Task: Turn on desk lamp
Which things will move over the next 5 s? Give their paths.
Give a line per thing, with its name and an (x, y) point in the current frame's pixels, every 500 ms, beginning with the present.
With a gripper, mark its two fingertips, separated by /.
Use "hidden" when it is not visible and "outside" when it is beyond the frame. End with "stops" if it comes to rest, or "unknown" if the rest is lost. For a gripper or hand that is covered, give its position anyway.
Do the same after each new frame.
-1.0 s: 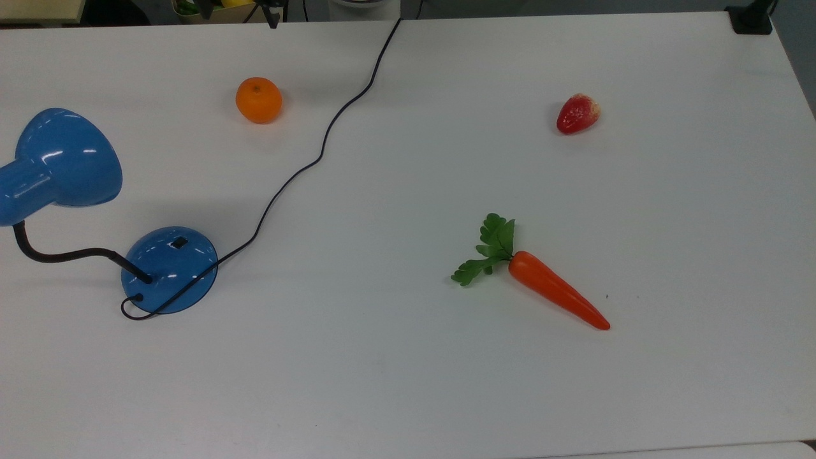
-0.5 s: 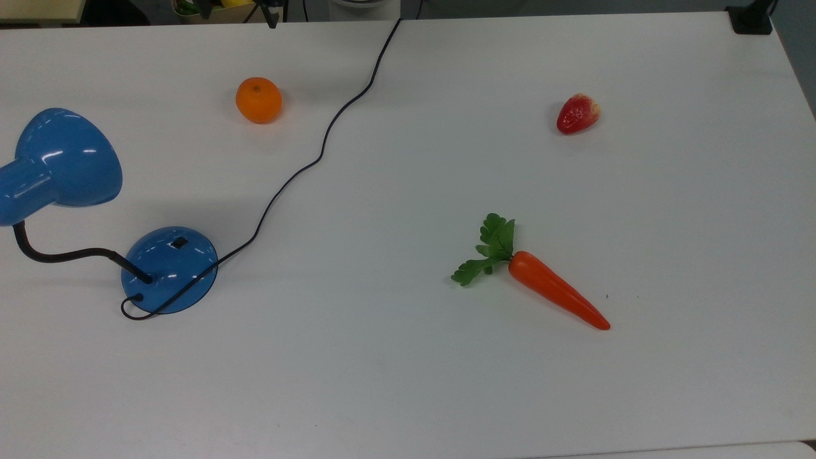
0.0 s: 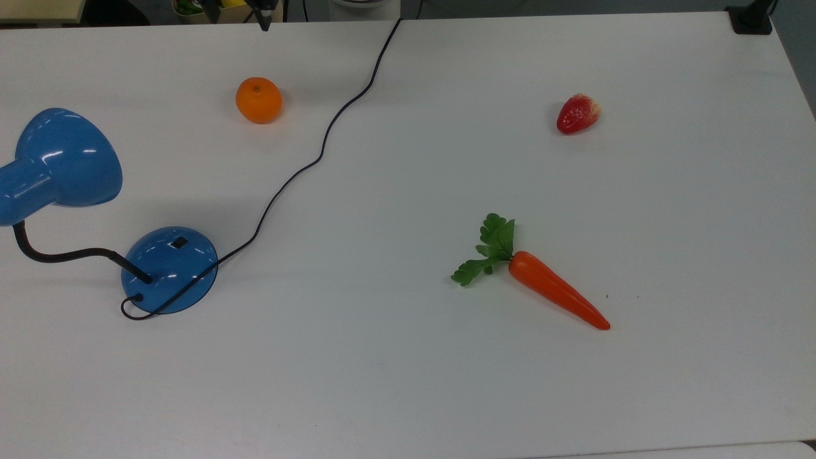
gripper: (217, 19)/(262, 25) (225, 27)/(226, 27) (208, 58)/(208, 58) (189, 103)/(190, 103) (180, 167)/(180, 167) (180, 214)/(180, 214) (174, 236)/(175, 236) (172, 247)/(172, 248) (178, 245)/(178, 246) stops

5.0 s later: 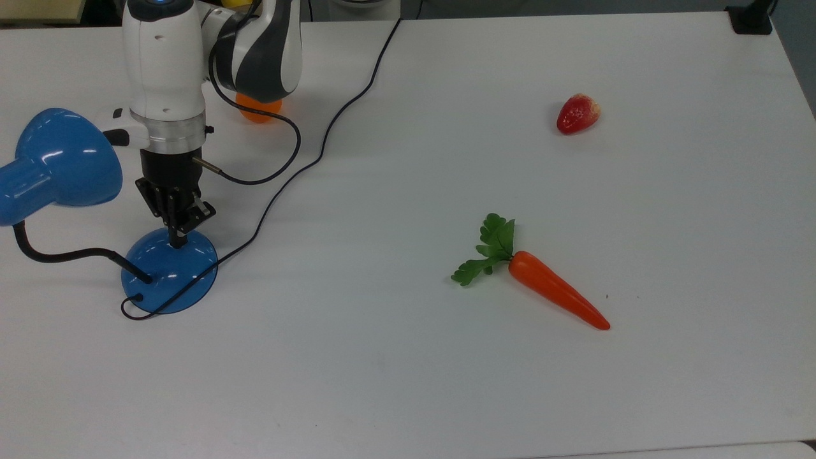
gripper: (179, 244)/(179, 244) (176, 243)/(176, 243) (172, 241)/(172, 242) (173, 242)/(173, 242) (173, 243)/(173, 243) (171, 249)/(172, 249) (171, 249)/(171, 249) (176, 220)/(177, 221) (195, 168)/(196, 169) (216, 134)/(216, 134) (250, 57)/(253, 58)

